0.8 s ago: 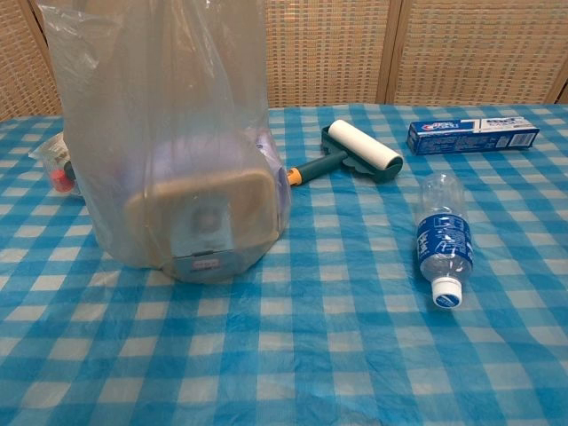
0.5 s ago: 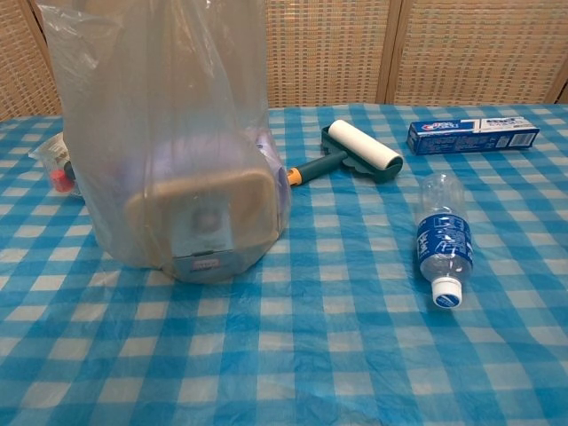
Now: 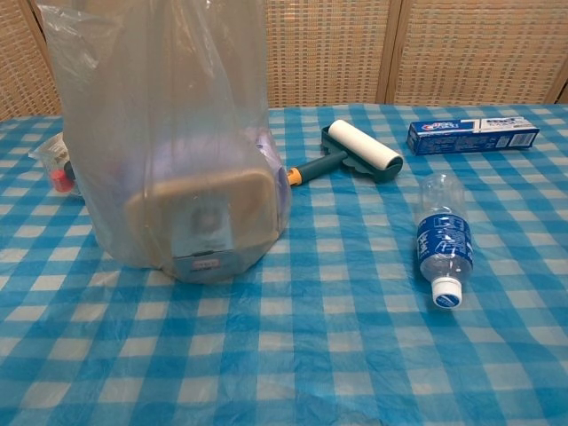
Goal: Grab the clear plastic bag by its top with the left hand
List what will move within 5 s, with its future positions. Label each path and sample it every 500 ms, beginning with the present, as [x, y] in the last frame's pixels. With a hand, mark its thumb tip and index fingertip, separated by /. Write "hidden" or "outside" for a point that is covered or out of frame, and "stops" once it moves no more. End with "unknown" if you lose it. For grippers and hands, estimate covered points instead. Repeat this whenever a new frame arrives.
clear plastic bag with items inside: [177, 140] [176, 138] [195, 142] [191, 143] [187, 144] [189, 145] [201, 146] [204, 147] [203, 151] [209, 154] [215, 157]
left robot hand: outside outside outside outside outside [183, 0]/[250, 0] outside outside [262, 0]/[335, 0] [282, 0]/[348, 0] [303, 0]/[372, 0]

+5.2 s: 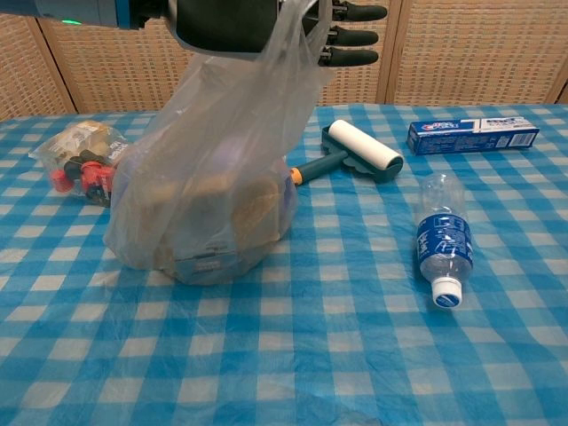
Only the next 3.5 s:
clear plastic bag with items inside: [216, 158] [218, 159] [215, 156] [212, 151] [213, 146] [197, 149] [194, 147] [204, 121]
left robot hand: [309, 0]/[382, 0] [314, 0]/[356, 0] [303, 0]/[336, 0] [284, 0]/[321, 0] outside outside outside outside

